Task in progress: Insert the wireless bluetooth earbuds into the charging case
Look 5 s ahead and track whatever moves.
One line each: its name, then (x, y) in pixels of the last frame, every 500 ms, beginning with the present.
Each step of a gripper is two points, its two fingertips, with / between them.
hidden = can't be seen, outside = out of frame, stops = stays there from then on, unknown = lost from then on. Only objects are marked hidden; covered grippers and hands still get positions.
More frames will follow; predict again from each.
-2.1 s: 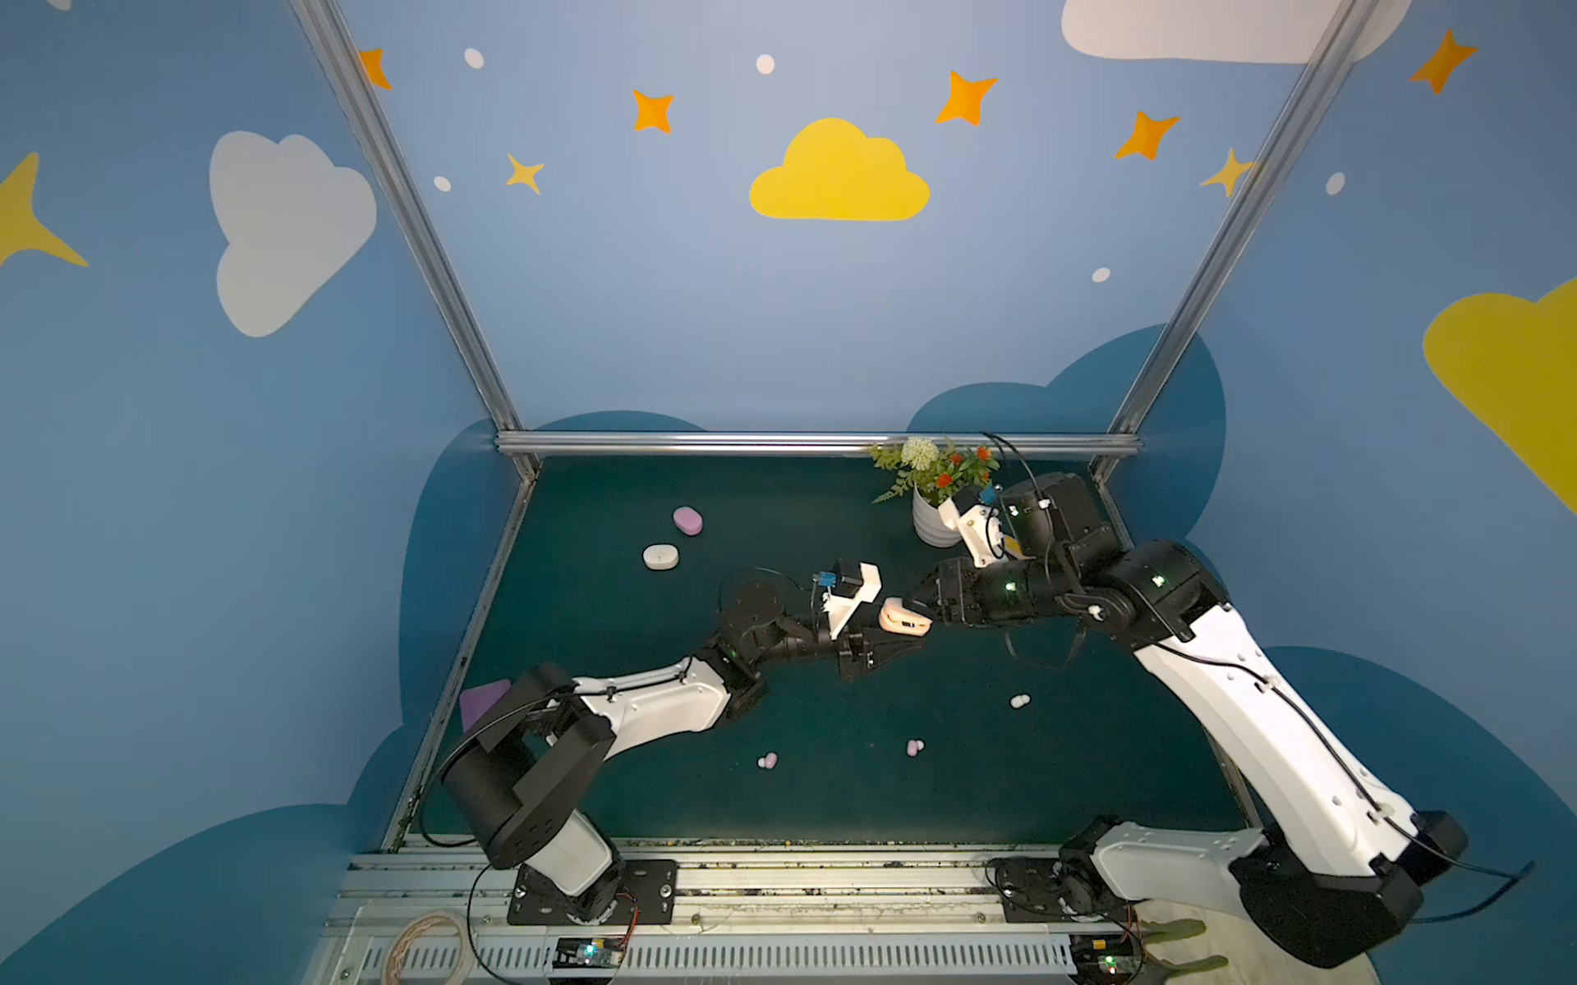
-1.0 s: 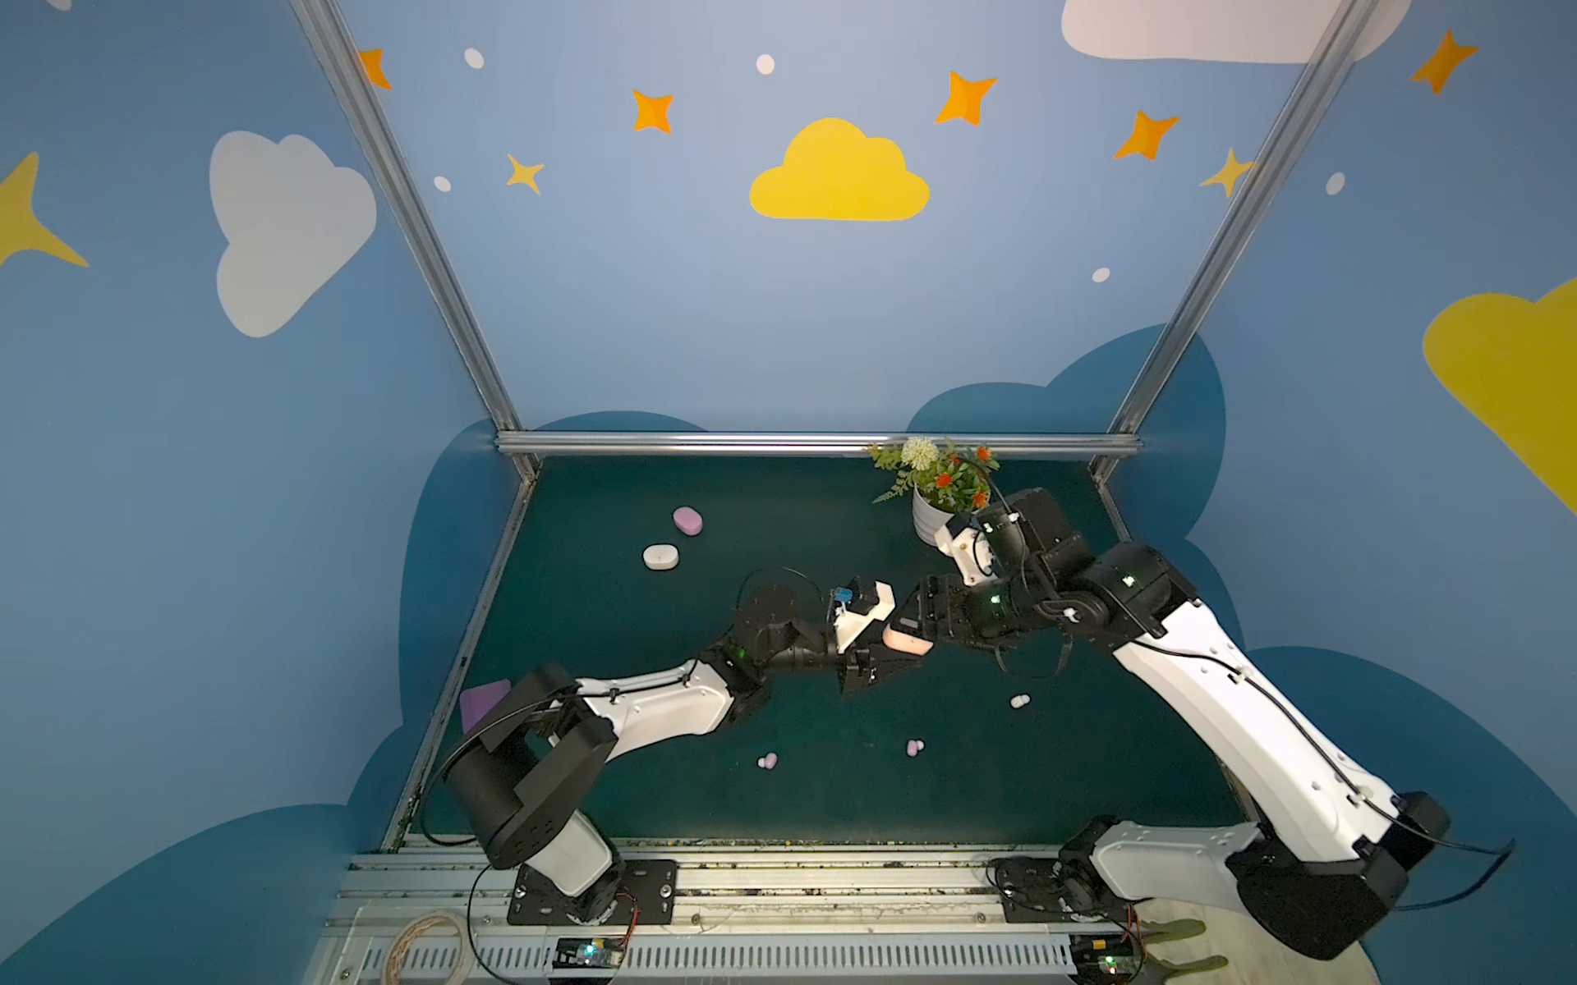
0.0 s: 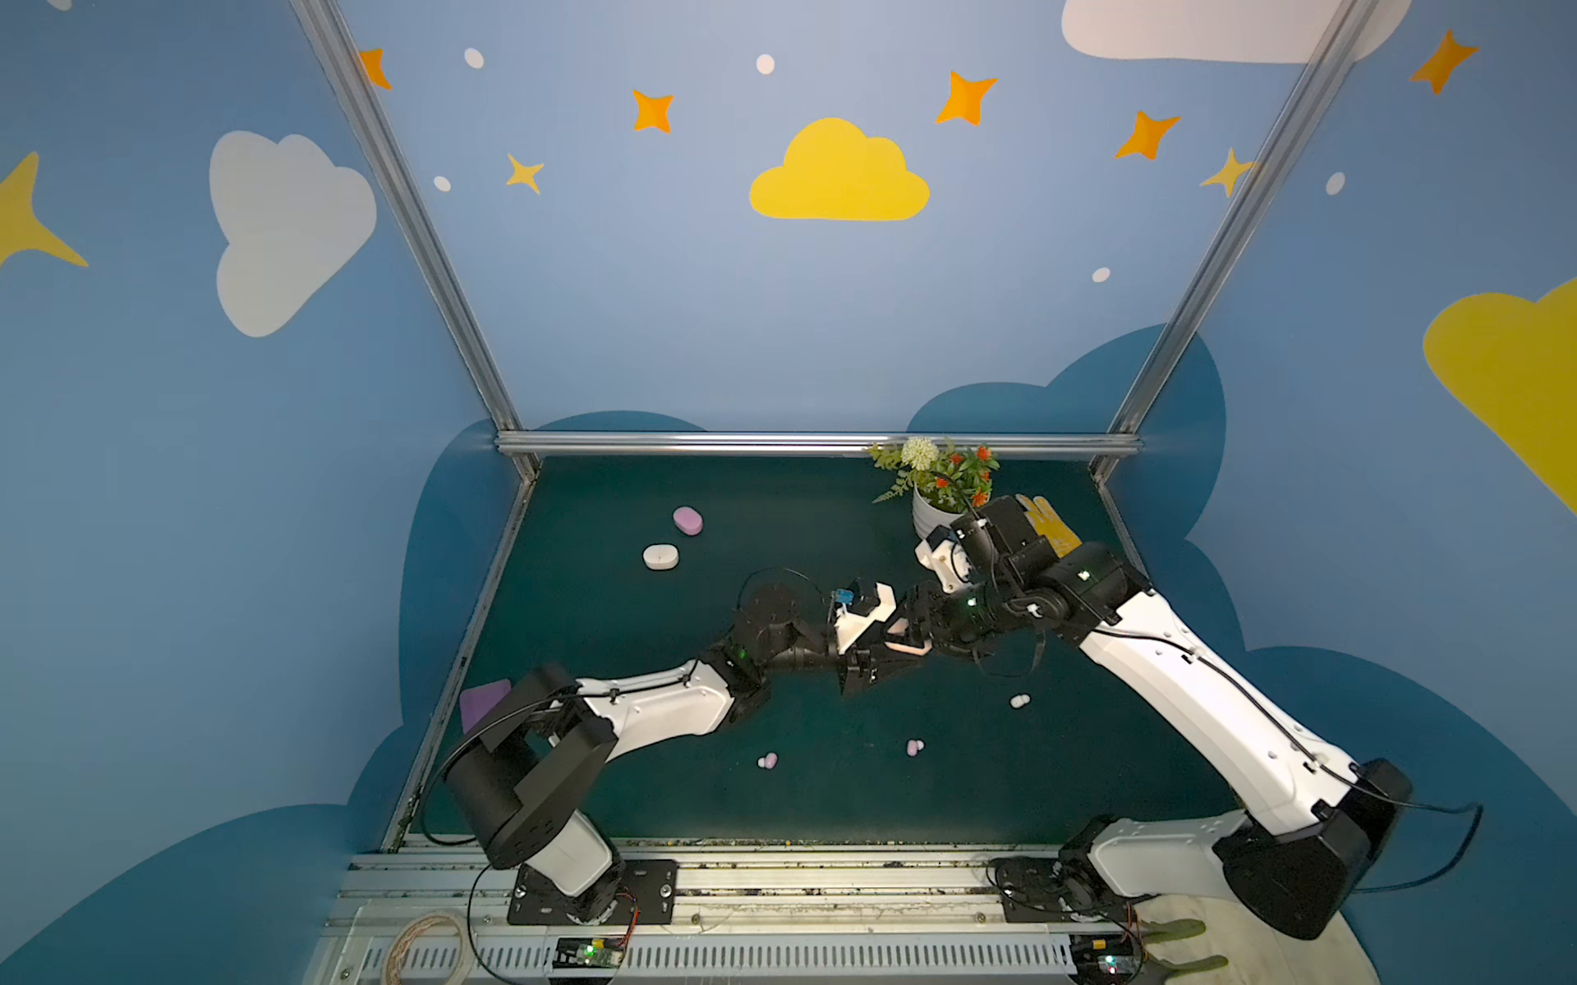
pink charging case: (907, 640) (962, 649) (1017, 658) (1054, 671) (1087, 684) stops
left gripper: (912, 633)/(924, 655) (886, 633)/(887, 654) (860, 633)/(850, 653) (838, 631)/(826, 654) (817, 628)/(805, 655) (813, 621)/(801, 648) (809, 619)/(799, 648) (787, 593)/(781, 625) (731, 539)/(728, 576) (691, 506)/(688, 542) (698, 515)/(690, 546)
right gripper: (897, 628)/(909, 650) (952, 635)/(964, 659) (1007, 641)/(1019, 668) (1043, 653)/(1060, 683) (1075, 665)/(1097, 699) (1077, 670)/(1104, 704) (1071, 668)/(1106, 712) (1070, 646)/(1106, 688) (1051, 630)/(1089, 666) (1029, 629)/(1071, 662) (1028, 629)/(1069, 662)

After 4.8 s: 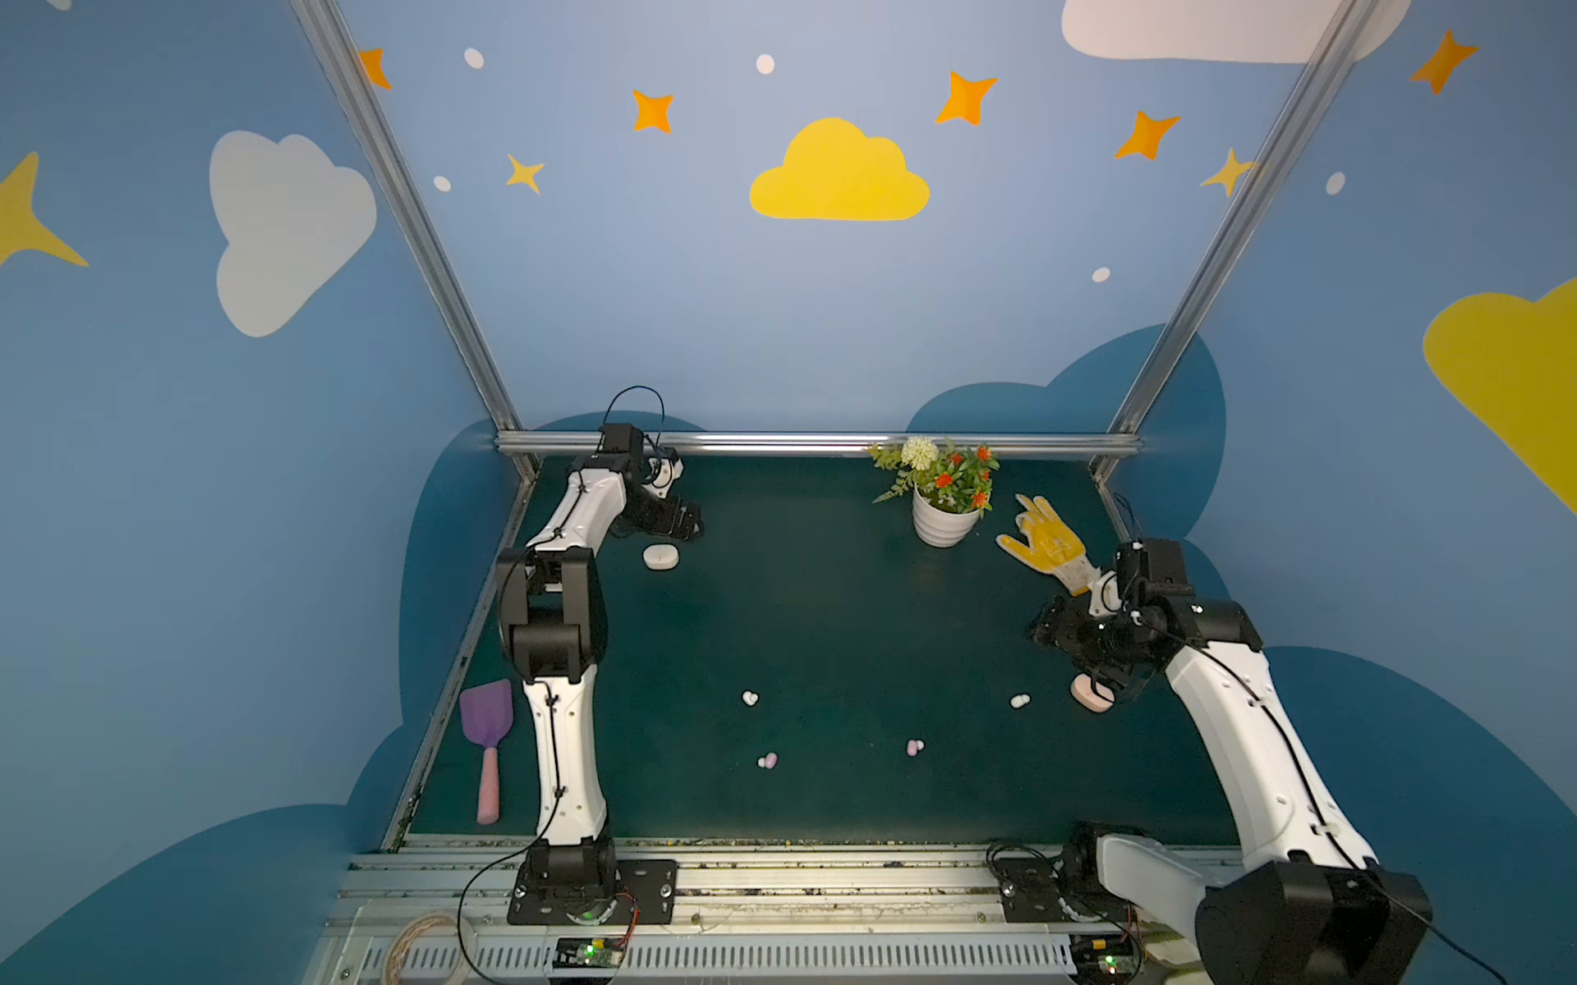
white charging case: (660, 557) (660, 557) (663, 559) (668, 566) (678, 571) (684, 572) (697, 579) (768, 587) (853, 612) (895, 652) (897, 660)
left gripper: (697, 512)/(690, 542) (700, 520)/(690, 552) (700, 534)/(683, 561) (695, 554)/(675, 574) (697, 571)/(671, 576) (699, 572)/(677, 575) (712, 577)/(690, 581) (777, 582)/(761, 597) (858, 604)/(848, 630) (900, 642)/(890, 671) (904, 650)/(892, 677)
right gripper: (1028, 630)/(1069, 662) (1028, 628)/(1069, 662) (1028, 628)/(1069, 662) (1028, 628)/(1069, 662) (1032, 628)/(1074, 662) (1032, 628)/(1074, 662) (1027, 624)/(1067, 659) (1007, 628)/(1037, 660) (973, 636)/(991, 663) (938, 643)/(945, 665) (912, 645)/(917, 665)

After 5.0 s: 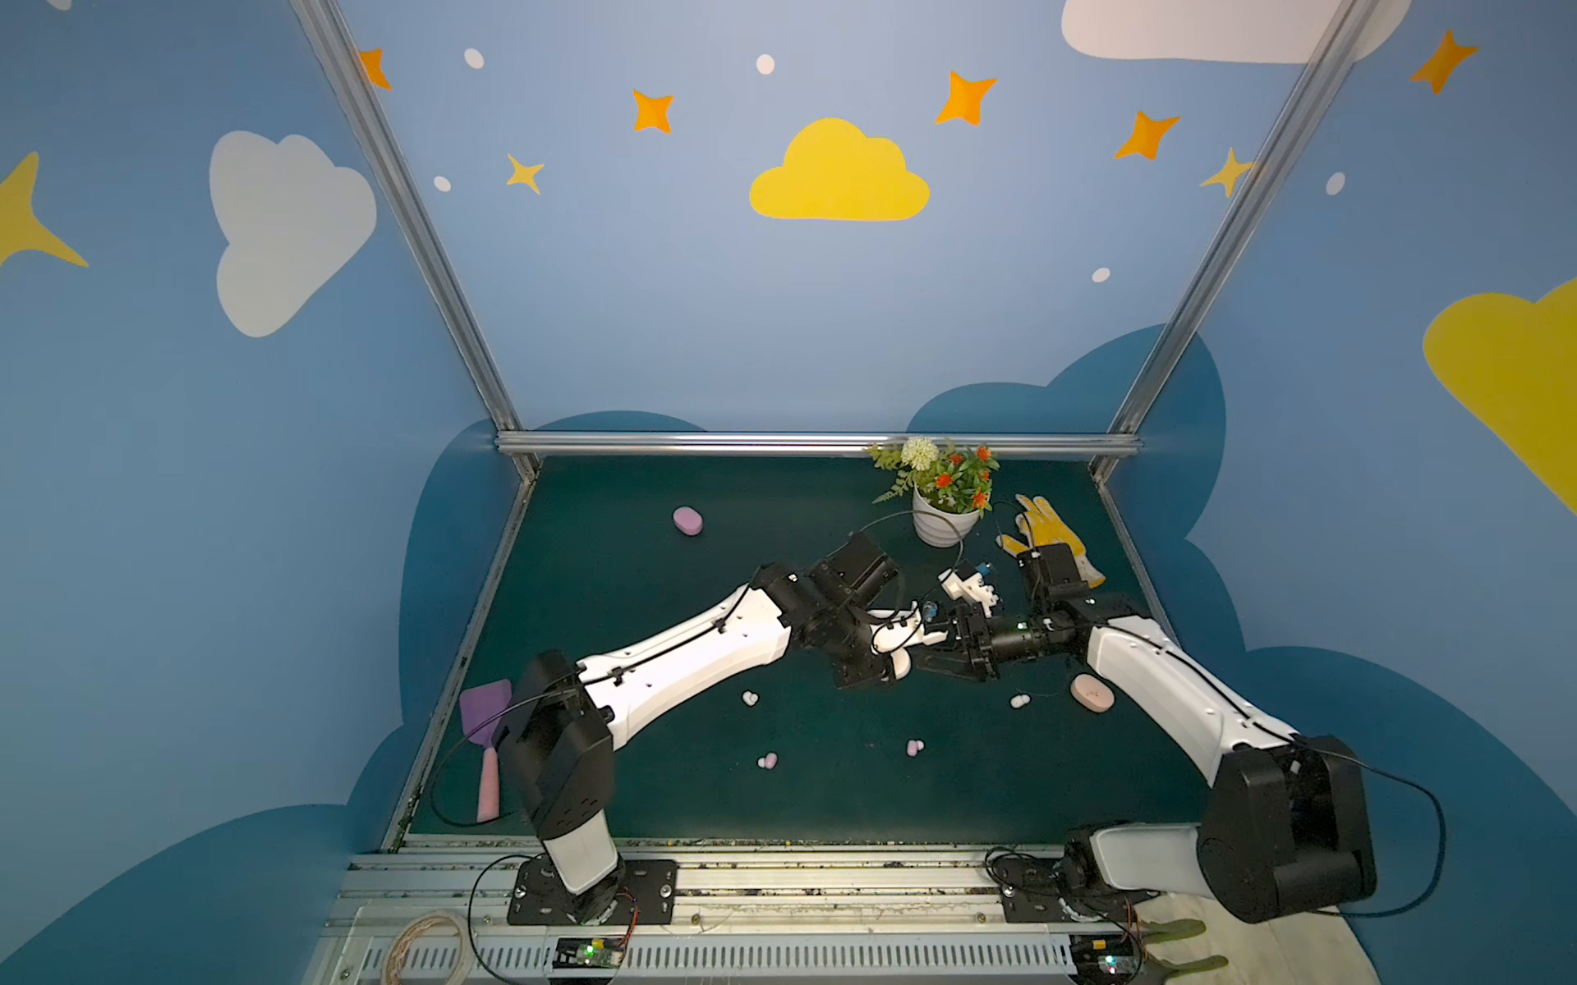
white charging case: (897, 660) (902, 665) (899, 667) (904, 657) (924, 621) (929, 595) (924, 576) (914, 570) (914, 566) (911, 567) (894, 581)
left gripper: (904, 650)/(892, 677) (907, 655)/(894, 682) (907, 657)/(894, 685) (907, 662)/(897, 699) (889, 618)/(888, 655) (890, 583)/(895, 615) (904, 554)/(912, 576) (911, 557)/(917, 570) (909, 556)/(917, 566) (906, 557)/(914, 569) (890, 572)/(899, 582)
right gripper: (912, 645)/(917, 665) (899, 650)/(907, 667) (897, 653)/(904, 670) (907, 648)/(917, 662) (930, 612)/(938, 631) (935, 588)/(942, 608) (929, 571)/(934, 591) (922, 568)/(926, 588) (922, 563)/(926, 584) (921, 563)/(926, 587) (918, 571)/(924, 605)

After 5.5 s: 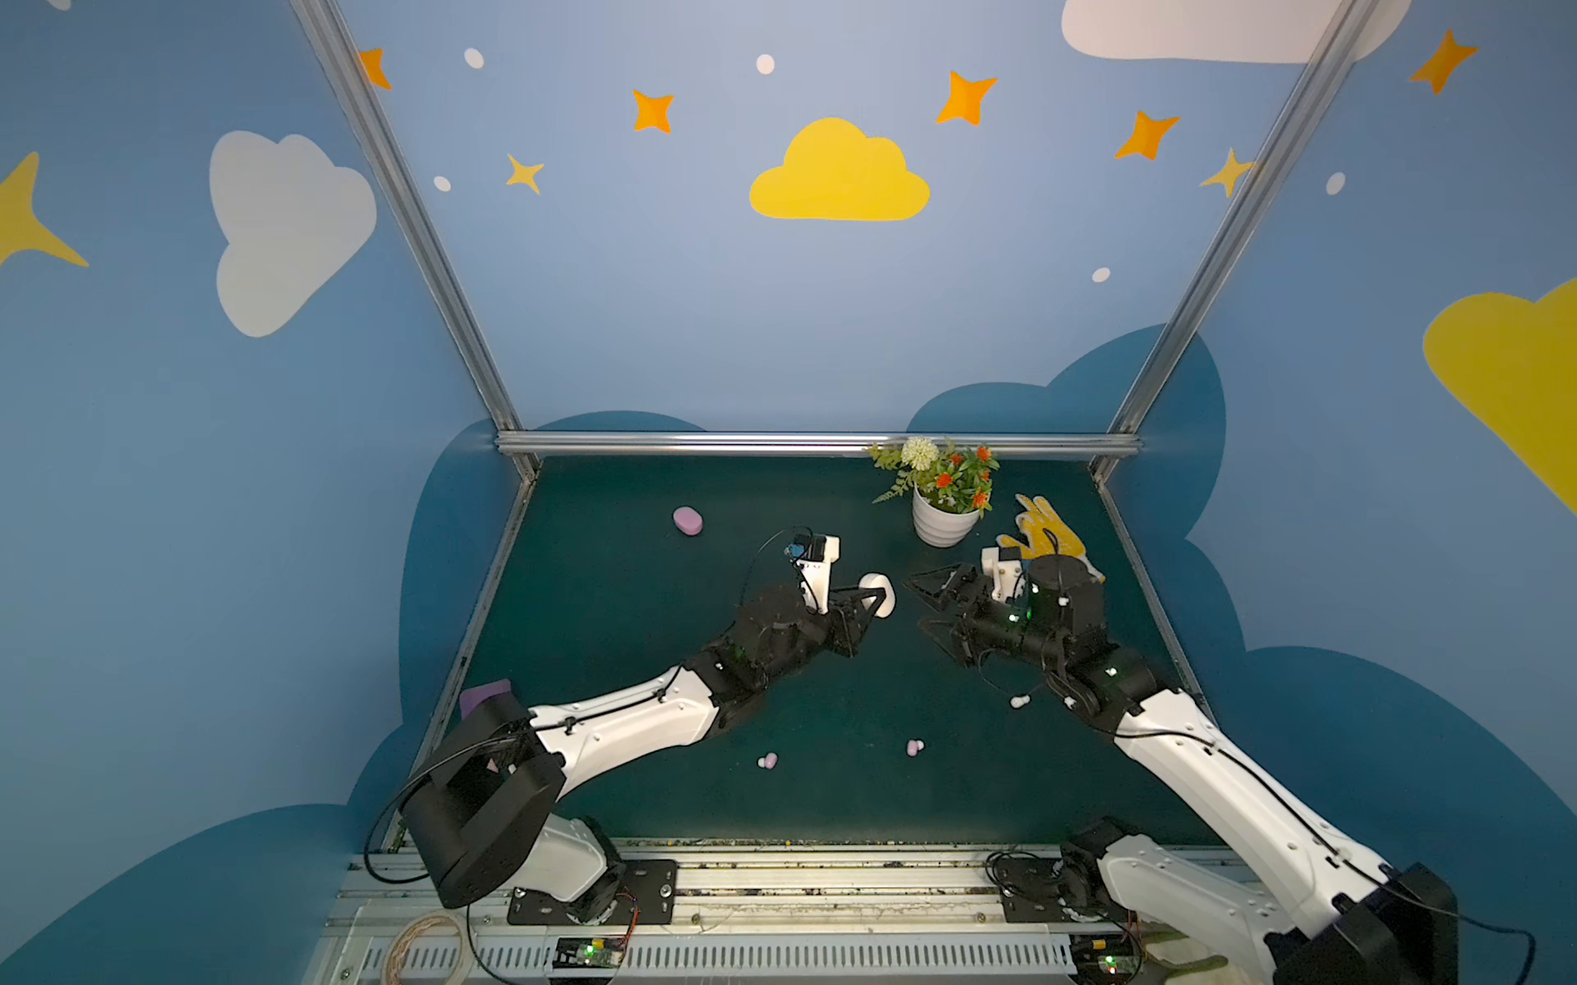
white charging case: (877, 596) (890, 602) (896, 597) (899, 596) (900, 597) (902, 598) (916, 598) (923, 612) (916, 648) (903, 672) (895, 675)
left gripper: (875, 586)/(885, 596) (887, 596)/(899, 606) (893, 592)/(906, 602) (896, 591)/(909, 599) (898, 591)/(911, 599) (899, 591)/(914, 601) (898, 611)/(913, 618) (882, 639)/(891, 651) (870, 677)/(873, 698) (888, 698)/(894, 720) (892, 694)/(897, 718)
right gripper: (914, 579)/(922, 623) (904, 579)/(909, 625) (900, 575)/(903, 624) (897, 574)/(904, 619) (896, 577)/(902, 614) (894, 581)/(899, 608) (907, 583)/(918, 613) (911, 598)/(929, 626) (902, 637)/(924, 657) (892, 663)/(914, 681) (886, 665)/(909, 683)

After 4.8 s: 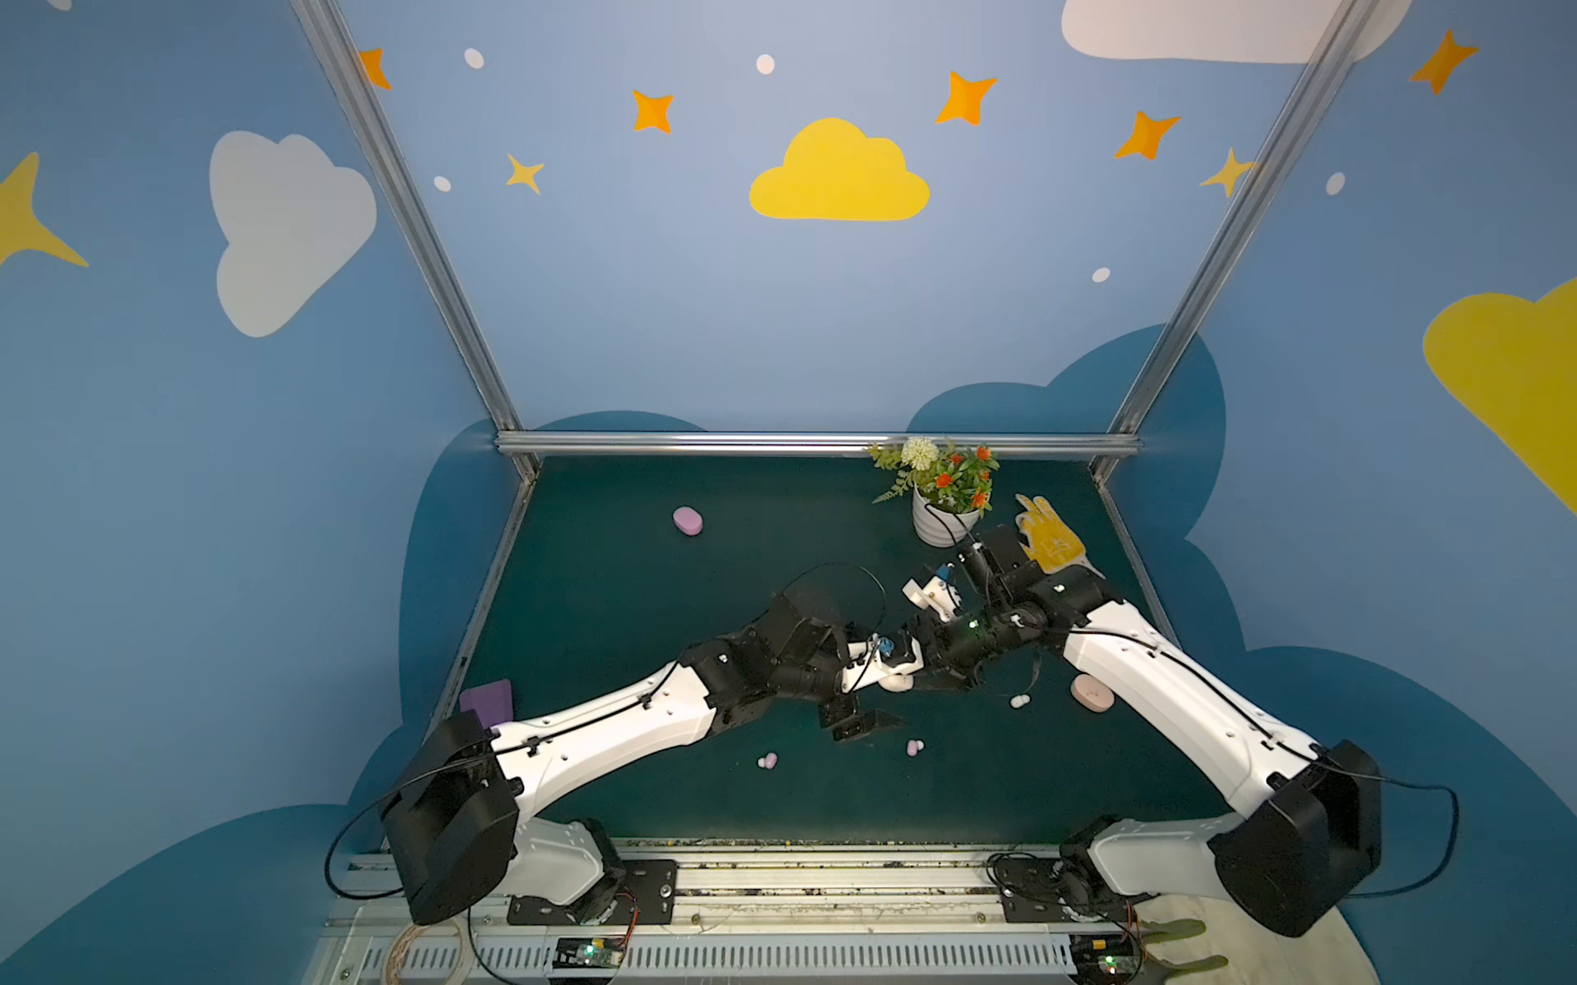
right gripper: (887, 665)/(909, 682) (884, 665)/(908, 684) (883, 666)/(908, 685) (886, 667)/(910, 685) (888, 667)/(913, 685) (890, 665)/(917, 685) (890, 657)/(922, 687) (896, 644)/(929, 672) (909, 648)/(938, 673) (933, 680)/(947, 701) (917, 709)/(936, 731)

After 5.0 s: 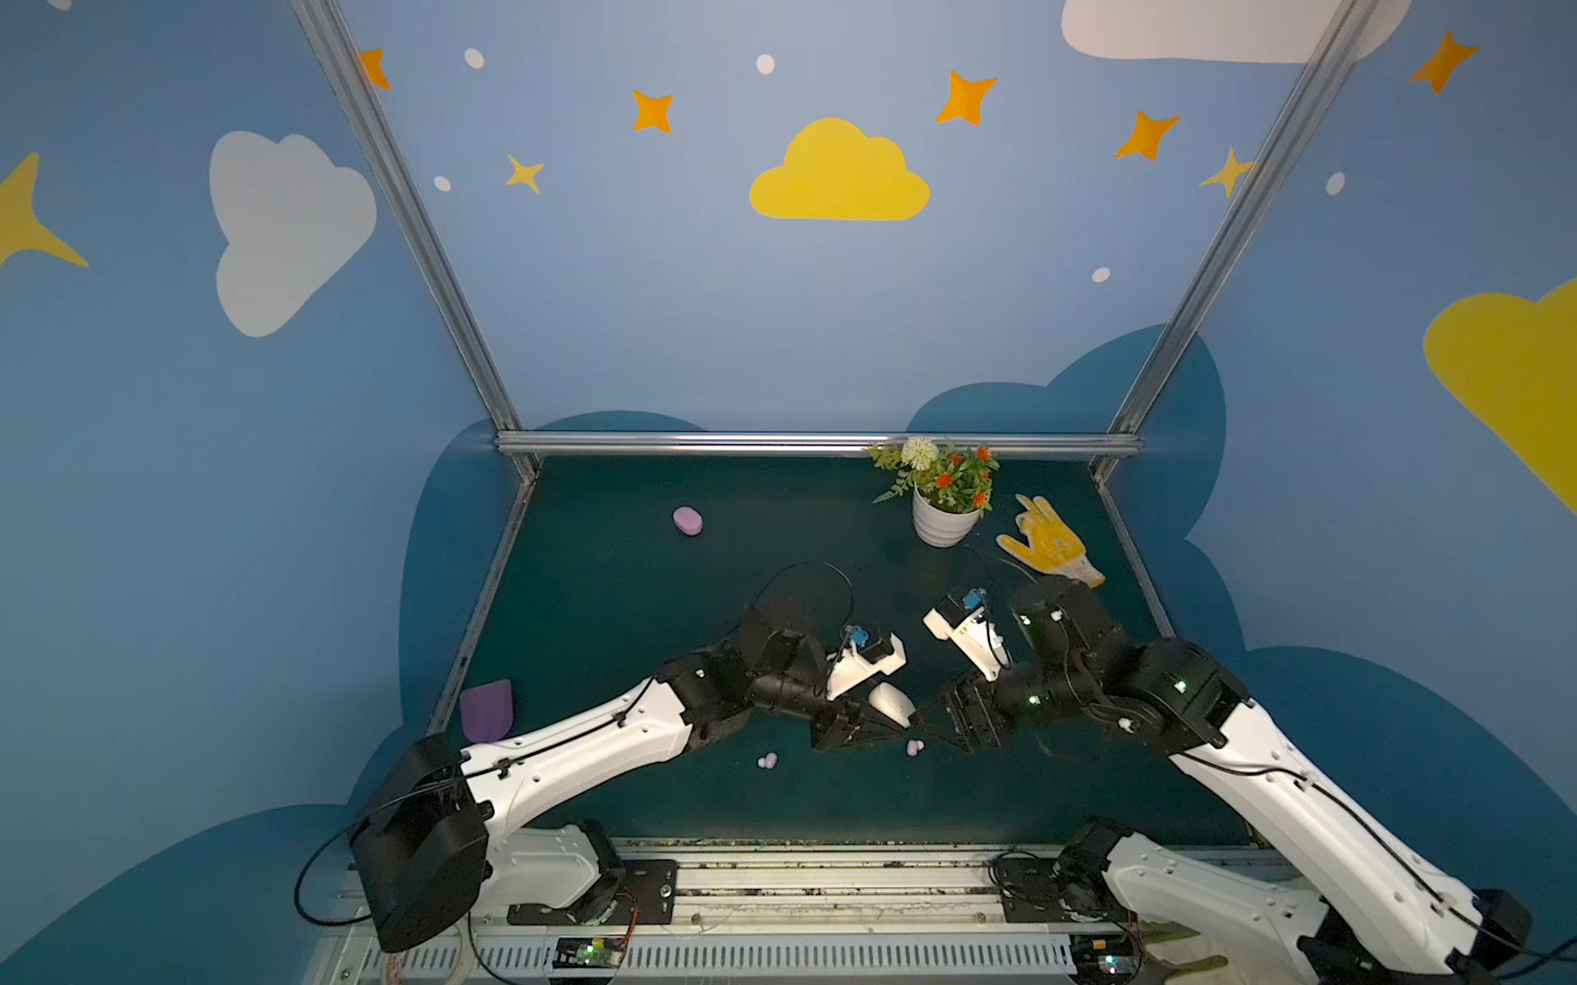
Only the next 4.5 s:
white charging case: (892, 704) (891, 700) (890, 697) (888, 680) (883, 664) (865, 645) (862, 638) stops
left gripper: (897, 704)/(902, 726) (896, 704)/(900, 726) (894, 704)/(897, 726) (890, 692)/(894, 714) (884, 678)/(889, 700) (870, 657)/(875, 680) (867, 650)/(872, 672) stops
right gripper: (917, 709)/(936, 731) (906, 705)/(924, 724) (917, 682)/(931, 704) (922, 671)/(937, 695) (933, 665)/(947, 689) (963, 680)/(976, 699) (1000, 687)/(1028, 712) (993, 676)/(1024, 707) (985, 667)/(1020, 700) (978, 660)/(1015, 692)

